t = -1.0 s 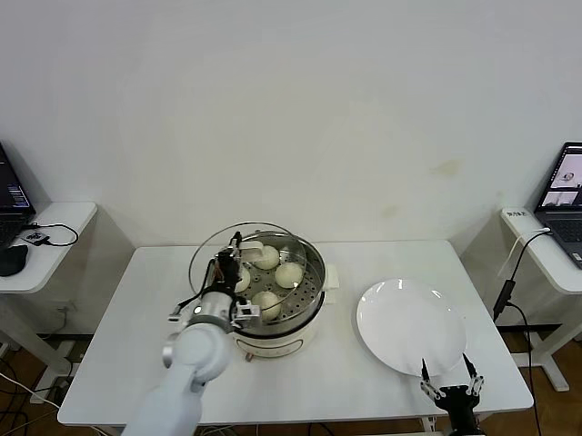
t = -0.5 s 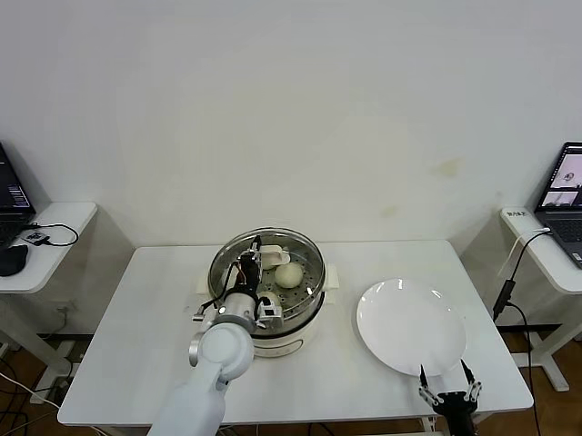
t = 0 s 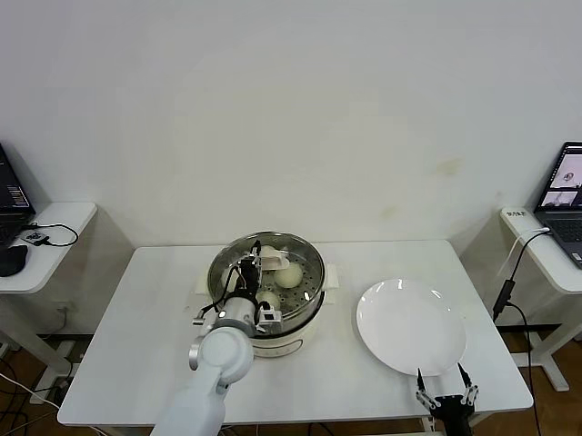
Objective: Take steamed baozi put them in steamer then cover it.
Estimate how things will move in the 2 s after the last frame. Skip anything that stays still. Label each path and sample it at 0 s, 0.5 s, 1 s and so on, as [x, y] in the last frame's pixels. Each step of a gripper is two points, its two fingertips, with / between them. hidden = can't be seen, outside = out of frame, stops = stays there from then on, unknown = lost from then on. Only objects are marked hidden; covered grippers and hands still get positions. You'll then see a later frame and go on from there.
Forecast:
robot's left gripper: [259, 240]/[260, 242] [263, 240]/[264, 245] [257, 238]/[263, 258] [215, 271]/[242, 296] [149, 328]/[192, 334]
robot's right gripper: [460, 365]/[422, 368] [456, 366]/[418, 370] [453, 366]/[416, 370] [447, 365]/[409, 370] [426, 369]/[389, 378]

